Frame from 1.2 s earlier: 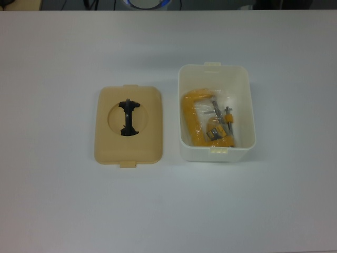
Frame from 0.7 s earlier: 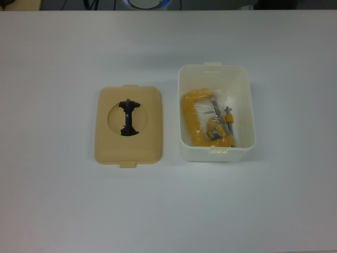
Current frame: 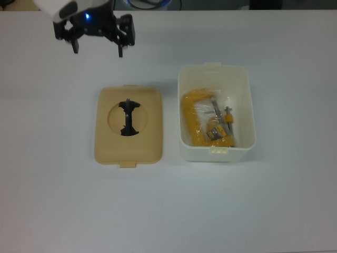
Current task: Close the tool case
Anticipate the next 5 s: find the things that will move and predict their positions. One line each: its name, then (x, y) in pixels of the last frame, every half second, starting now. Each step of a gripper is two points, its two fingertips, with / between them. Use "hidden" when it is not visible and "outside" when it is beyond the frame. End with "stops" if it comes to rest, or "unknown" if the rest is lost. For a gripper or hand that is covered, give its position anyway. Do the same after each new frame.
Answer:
tan lid with black handle: (128, 125) (128, 125) (128, 125) (128, 125) (128, 125) (128, 125) (133, 126) (126, 126) (127, 102) (155, 96) (193, 92)
gripper: (78, 51)/(119, 55) (84, 69)/(122, 72) (95, 86)/(130, 88) (104, 95)/(137, 96) (104, 108)/(135, 109) (117, 111)/(141, 111) (130, 113)/(136, 113) (126, 112)/(130, 112) (122, 80)/(127, 80) (148, 73)/(153, 73) (191, 69)/(195, 69)

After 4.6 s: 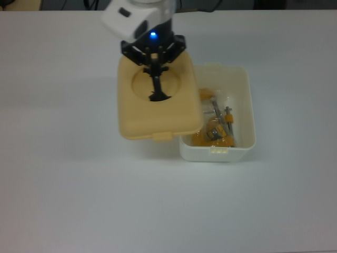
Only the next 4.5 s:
tan lid with black handle: (159, 95) (199, 92) (216, 87) (216, 94) (214, 104) (215, 106) stops
gripper: (154, 73)/(159, 73) (195, 68)/(199, 68) (216, 65)/(220, 65) (218, 71)/(222, 71) (213, 86)/(217, 86) (217, 86)/(221, 87) (212, 85)/(229, 86) (202, 81)/(239, 82) (185, 53)/(223, 53) (139, 22)/(180, 22)

